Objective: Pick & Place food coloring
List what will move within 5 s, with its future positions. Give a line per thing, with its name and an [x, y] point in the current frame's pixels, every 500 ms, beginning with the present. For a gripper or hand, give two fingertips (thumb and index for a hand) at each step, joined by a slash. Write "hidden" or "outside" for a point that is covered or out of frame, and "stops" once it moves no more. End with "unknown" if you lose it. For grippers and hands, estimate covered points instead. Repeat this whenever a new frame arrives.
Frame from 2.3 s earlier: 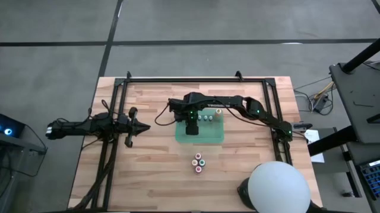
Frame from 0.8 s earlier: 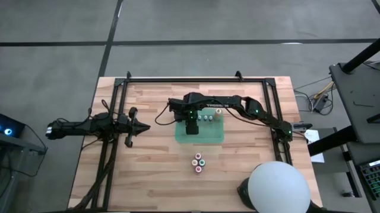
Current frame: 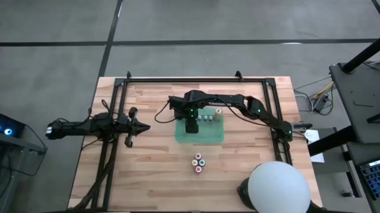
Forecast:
human hand: outside outside outside outside outside [210, 211]/[214, 208] [212, 212]/[218, 211] [214, 211]/[221, 210] [214, 207]/[219, 204] [214, 203]/[218, 200] [213, 202]/[218, 199]
robot's right gripper: [190, 124]/[190, 119] [191, 117]/[191, 112] [196, 100]/[196, 96] [201, 91]/[203, 88] [206, 89]/[209, 87] [210, 91]/[213, 90] [212, 93]/[216, 92] [210, 97]/[214, 95] stops

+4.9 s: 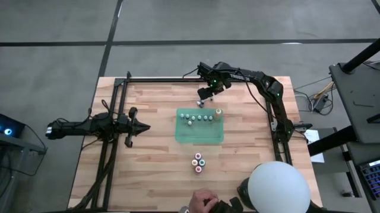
human hand: [213, 202]/[218, 199] [213, 202]/[217, 199] [213, 202]/[218, 199] [213, 203]/[218, 200] [213, 204]/[218, 201] [208, 212]/[214, 209] outside outside outside outside outside
robot's right gripper: [210, 96]/[214, 95] [210, 96]/[213, 95] [210, 98]/[214, 96] [210, 98]/[212, 97] [210, 97]/[211, 96] [205, 91]/[206, 90] [202, 98]/[203, 97] [198, 111]/[199, 109] [197, 122]/[197, 121] [198, 126]/[198, 125] [197, 126]/[197, 124]

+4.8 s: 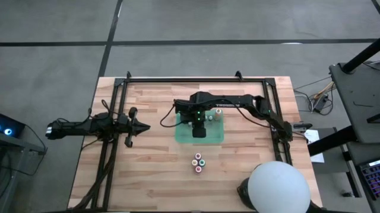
robot's right gripper: [197, 127]/[197, 126] [196, 123]/[196, 122] [196, 123]/[196, 121] [195, 124]/[195, 122] [195, 125]/[195, 121] [195, 124]/[196, 120] [194, 118]/[195, 115] [196, 105]/[198, 102] [200, 98]/[203, 96] [201, 99]/[205, 97] [202, 96]/[207, 95]

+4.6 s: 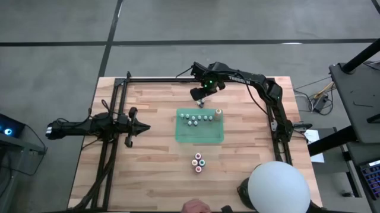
human hand: [204, 212]/[210, 211] [203, 212]/[210, 211] [202, 212]/[209, 211] [200, 212]/[207, 211] [198, 211]/[204, 209] [198, 210]/[203, 207] [199, 208]/[204, 205] [200, 206]/[204, 203] [200, 206]/[205, 203] [202, 208]/[207, 205] [204, 212]/[210, 209]

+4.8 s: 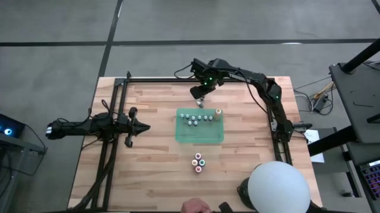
robot's right gripper: [203, 95]/[204, 94] [199, 102]/[200, 100] [198, 114]/[198, 113] [203, 123]/[203, 122] [202, 124]/[203, 123] [203, 124]/[203, 123] [201, 124]/[201, 122] [201, 124]/[201, 122] [199, 124]/[200, 120] [190, 116]/[191, 112] [193, 106]/[195, 103]

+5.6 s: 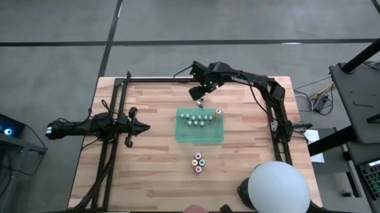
human hand: outside [198, 211]/[204, 207] [198, 207]/[203, 204] [199, 204]/[203, 200] [199, 203]/[204, 200] [200, 202]/[205, 199] [201, 202]/[205, 198] [201, 202]/[205, 198] [201, 202]/[206, 199] [203, 203]/[208, 199] outside

